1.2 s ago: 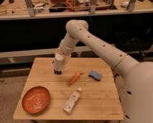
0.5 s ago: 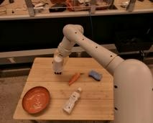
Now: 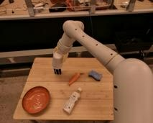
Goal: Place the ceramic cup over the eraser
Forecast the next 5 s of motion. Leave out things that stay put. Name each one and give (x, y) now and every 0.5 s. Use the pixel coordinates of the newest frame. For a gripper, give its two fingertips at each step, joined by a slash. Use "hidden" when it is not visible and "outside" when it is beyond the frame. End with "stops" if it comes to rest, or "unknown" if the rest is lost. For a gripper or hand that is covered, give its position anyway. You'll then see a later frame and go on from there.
white ceramic cup: (57, 61) (56, 54) (56, 52) (57, 54) (57, 56) (57, 57) (56, 58) (57, 59) (57, 61) (57, 62) (57, 63)
robot's right gripper: (58, 60)/(57, 59) (57, 53)/(57, 52) (57, 51)/(56, 50) (58, 52)/(57, 52) (58, 54)/(58, 54) (58, 56)/(57, 55) (57, 57)/(57, 56) (58, 60)/(55, 57) (57, 60)/(57, 59) (58, 61)/(57, 60) (58, 62)/(57, 61)

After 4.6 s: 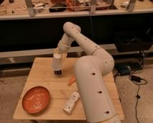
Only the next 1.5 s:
robot's right gripper: (57, 61)/(57, 60) (58, 62)/(56, 61) (59, 64)/(55, 61) (61, 66)/(52, 58)

